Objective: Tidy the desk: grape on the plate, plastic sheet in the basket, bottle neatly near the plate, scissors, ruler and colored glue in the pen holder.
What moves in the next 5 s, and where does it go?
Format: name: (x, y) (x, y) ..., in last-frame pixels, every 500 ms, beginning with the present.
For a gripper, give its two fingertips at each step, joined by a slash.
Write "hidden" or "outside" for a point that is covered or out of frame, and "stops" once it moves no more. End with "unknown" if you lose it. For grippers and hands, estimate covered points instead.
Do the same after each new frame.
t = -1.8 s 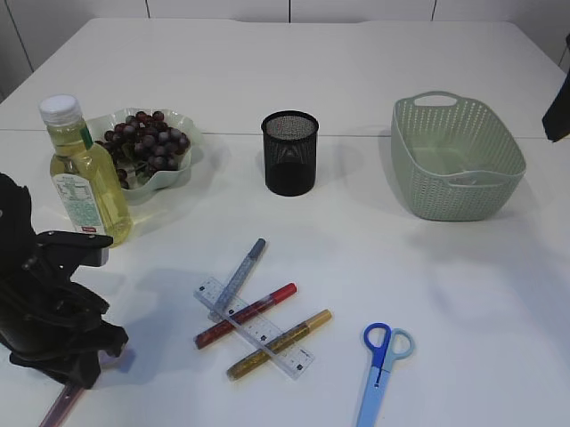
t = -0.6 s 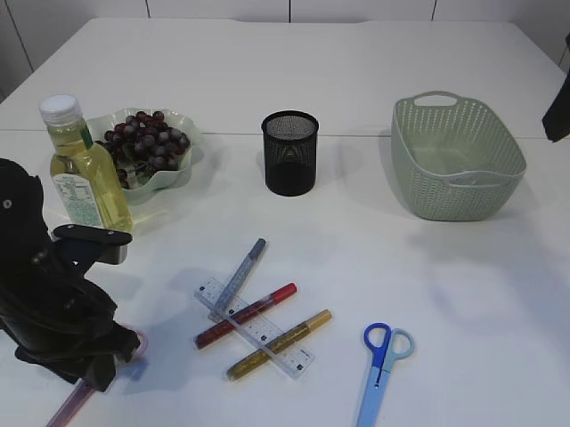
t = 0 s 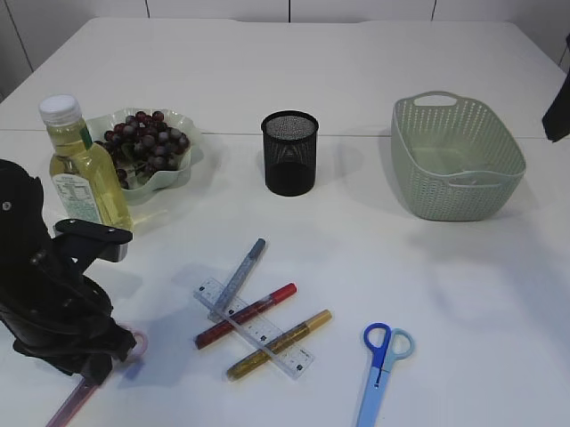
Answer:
robot's left gripper: (77, 368)/(100, 375) (75, 366)/(98, 375) (82, 357)/(104, 365) (84, 366)/(106, 374) (84, 366)/(106, 374) (83, 369)/(106, 377) (83, 373)/(105, 381) (83, 375)/(105, 383) (83, 377)/(105, 386) (79, 376)/(97, 384) (80, 375)/(93, 382)

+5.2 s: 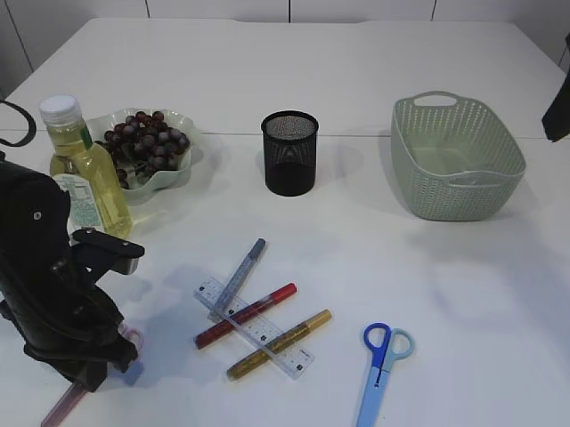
pink scissors: (94, 374) (95, 372) (96, 370) (97, 368) (99, 362) (105, 341) (120, 300) (146, 236) (170, 167) (207, 115) (245, 81)
robot's left gripper: (80, 374)/(93, 381) (80, 370)/(94, 376) (81, 371)/(94, 376) (81, 371)/(94, 376) (84, 372)/(97, 377) (86, 348)/(100, 353) (105, 307)/(119, 311) (137, 239)/(151, 241) (159, 176)/(172, 178) (202, 118)/(215, 120) (248, 87)/(260, 90)

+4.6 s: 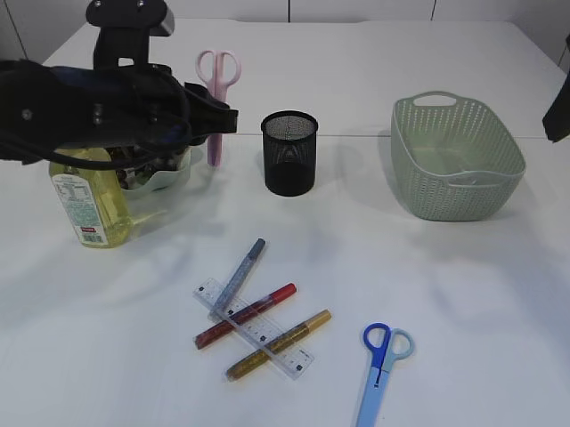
pink scissors: (217, 101) (255, 73) (293, 46) (301, 71) (289, 94) (288, 102) (289, 122) (290, 148) stops
robot's left gripper: (213, 113)/(226, 115) (257, 76)/(269, 79) (288, 50)/(300, 53) (299, 77)/(310, 79) (284, 95)/(295, 98) (284, 98)/(294, 101) (285, 107)/(297, 110) (284, 109)/(298, 113) (256, 104)/(272, 108) (201, 148)/(220, 154) (162, 187)/(184, 193)
robot's right gripper: (555, 130)/outside (564, 132)/outside (568, 132)/outside outside outside outside outside outside outside (565, 131)/outside (564, 129)/outside

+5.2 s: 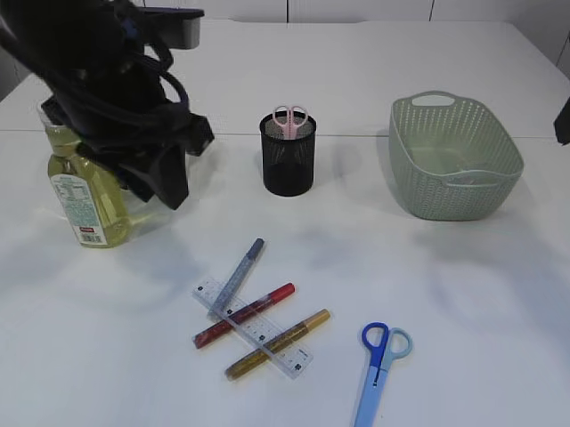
robot's left gripper: (153, 192)/(175, 198) (67, 247)/(91, 255) outside outside outside outside stops
robot's right gripper: (565, 135)/outside outside (488, 296)/(562, 310) (399, 352)/(470, 366) (386, 369)/(454, 389) (376, 334)/(438, 357) (366, 362)/(425, 385) (343, 350)/(398, 372) (357, 368)/(408, 385) (349, 354)/(398, 371) (351, 358)/(400, 374)

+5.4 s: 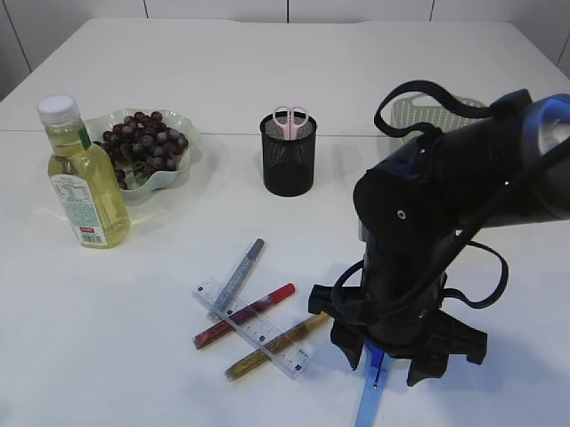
robot's right gripper: (357, 360)/(406, 375) (353, 364)/(401, 380) (349, 368)/(396, 384) (353, 367)/(401, 382) (349, 374)/(398, 385) (345, 368)/(393, 378) (345, 366)/(393, 376) (365, 388)/(402, 396) (374, 379)/(410, 384) (370, 371)/(405, 375) (367, 371)/(400, 376)

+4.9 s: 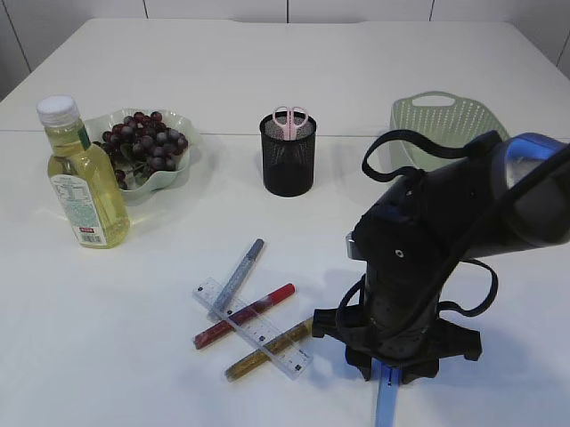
blue scissors: (390, 373) (383, 373) (379, 374) (374, 378) (373, 380) (373, 380) (374, 378) (364, 327) (341, 226) (316, 154) (292, 81)
robot's right gripper: (367, 371)/(402, 376) (371, 369)/(392, 371) (369, 373)/(386, 372) (366, 393)/(384, 389) (367, 401)/(393, 394) (370, 404)/(389, 398) (369, 403)/(388, 396) (369, 364)/(387, 356) (324, 223)/(341, 214) (318, 137)/(333, 130) (287, 85)/(302, 80)

